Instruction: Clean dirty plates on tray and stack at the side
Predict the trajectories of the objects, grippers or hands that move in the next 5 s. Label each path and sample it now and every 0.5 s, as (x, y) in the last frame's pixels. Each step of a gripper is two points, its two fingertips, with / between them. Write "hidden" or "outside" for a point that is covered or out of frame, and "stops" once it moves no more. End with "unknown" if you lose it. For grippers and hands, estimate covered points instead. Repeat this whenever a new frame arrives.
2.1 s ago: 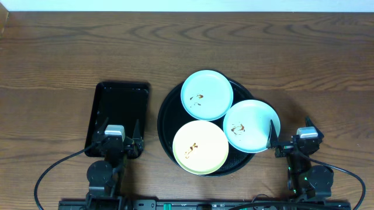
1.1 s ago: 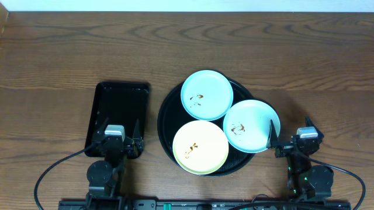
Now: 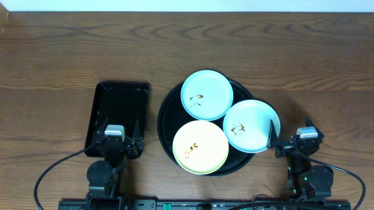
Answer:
robot's left gripper: (111, 120)/(138, 121) (110, 120)/(137, 121) (114, 123)/(140, 123) (110, 102)/(137, 101) (104, 124)/(133, 115) (111, 133)/(134, 115) (96, 158)/(108, 129) (103, 154)/(111, 127) (117, 148)/(124, 128) (114, 154)/(119, 133) (114, 151)/(121, 131)

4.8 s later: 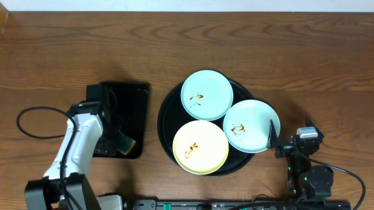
green and yellow sponge: (123, 143) (123, 143) (121, 135) (120, 127) (122, 121) (124, 119) (127, 118) stops
robot's left gripper: (111, 150)/(116, 129) (119, 149)/(123, 138) (121, 139)/(121, 138) (110, 119)/(111, 118) (124, 118)/(125, 118) (117, 118)/(139, 117) (110, 113)/(133, 110) (109, 110)/(132, 107) (111, 106)/(134, 107) (116, 117)/(140, 118) (121, 117)/(133, 116)

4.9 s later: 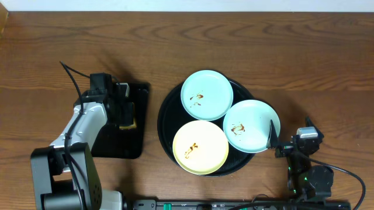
robot's left gripper: (121, 117)/(133, 116) (128, 117)/(129, 117) (125, 111)/(126, 110) (122, 109)/(123, 109) stops
robot's right gripper: (272, 120)/(305, 117) (272, 120)/(305, 117) (272, 120)/(305, 117) (272, 120)/(305, 117) (271, 119)/(303, 116) (268, 108)/(298, 106) (236, 105)/(258, 106) (217, 136)/(241, 127) (211, 137)/(236, 134) (215, 156)/(234, 156) (221, 150)/(239, 154)

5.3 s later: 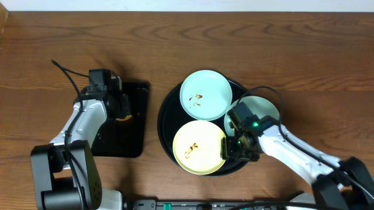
green and yellow sponge: (124, 111) (124, 111) (124, 111) (133, 109) (155, 115) (180, 123) (205, 131) (204, 130) (199, 141) (209, 124) (196, 133)
yellow plate: (200, 148) (200, 148) (199, 148) (199, 146) (200, 145) (200, 146) (201, 146) (205, 141) (205, 141) (205, 142) (204, 146)
light blue plate: (252, 122) (254, 120) (254, 120) (254, 120) (254, 120) (254, 120) (254, 120) (254, 114) stops
robot's left gripper: (122, 110)/(123, 110) (122, 110)/(123, 110) (122, 110)/(123, 110) (130, 109)/(132, 109) (161, 111)/(163, 111) (199, 130)/(200, 130) (205, 133)/(206, 133) (204, 131)/(205, 131) (199, 144)/(200, 144) (210, 126)/(211, 126) (192, 138)/(194, 138)
robot's right gripper: (221, 156)/(239, 157) (218, 151)/(232, 151) (223, 142)/(223, 142) (224, 139)/(224, 139) (225, 139)/(225, 139) (225, 140)/(225, 140) (227, 142)/(227, 142) (229, 137)/(229, 137) (230, 137)/(230, 137) (230, 139)/(230, 139) (229, 146)/(229, 146)

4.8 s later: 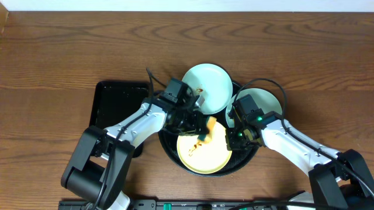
green and yellow sponge: (206, 130) (180, 138) (174, 135) (172, 126) (173, 128) (185, 140) (198, 159) (200, 171) (193, 163) (184, 148) (188, 141)
robot's left gripper: (206, 133)/(207, 133) (179, 136)/(180, 136) (173, 132)/(174, 133) (171, 122)/(172, 123) (172, 121)/(173, 122) (184, 141)/(185, 142) (193, 164)/(194, 165) (201, 174)/(202, 174) (190, 163)/(191, 164) (178, 149)/(180, 150) (175, 132)/(177, 133)
robot's right gripper: (229, 144)/(229, 144) (229, 148)/(229, 148) (230, 151)/(230, 151) (229, 148)/(229, 148) (228, 149)/(228, 149) (227, 150)/(227, 150) (228, 150)/(228, 150) (228, 151)/(228, 151) (228, 152)/(228, 152) (228, 152)/(228, 152) (224, 152)/(224, 152)

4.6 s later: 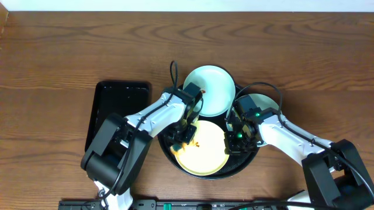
green and yellow sponge: (182, 145) (189, 141) (195, 136) (199, 138) (201, 143) (202, 148) (199, 148) (194, 144) (187, 138) (179, 134) (174, 123)
yellow plate: (202, 148) (201, 150) (201, 153) (201, 151) (201, 146) (202, 141) (203, 140) (204, 141) (204, 141) stops
robot's left gripper: (178, 145)/(179, 145) (174, 130)/(175, 130) (181, 130)/(183, 130) (204, 144)/(205, 144) (199, 148)/(200, 148) (196, 154)/(197, 154) (205, 152)/(207, 152) (197, 152)/(198, 152) (185, 141)/(187, 141) (179, 137)/(180, 137) (172, 115)/(173, 115)
robot's right gripper: (227, 153)/(227, 153) (223, 151)/(223, 151) (224, 152)/(224, 152) (226, 153)/(226, 153) (224, 150)/(224, 150) (226, 135)/(226, 135) (229, 135)/(229, 135) (230, 137)/(230, 137) (230, 139)/(230, 139) stops

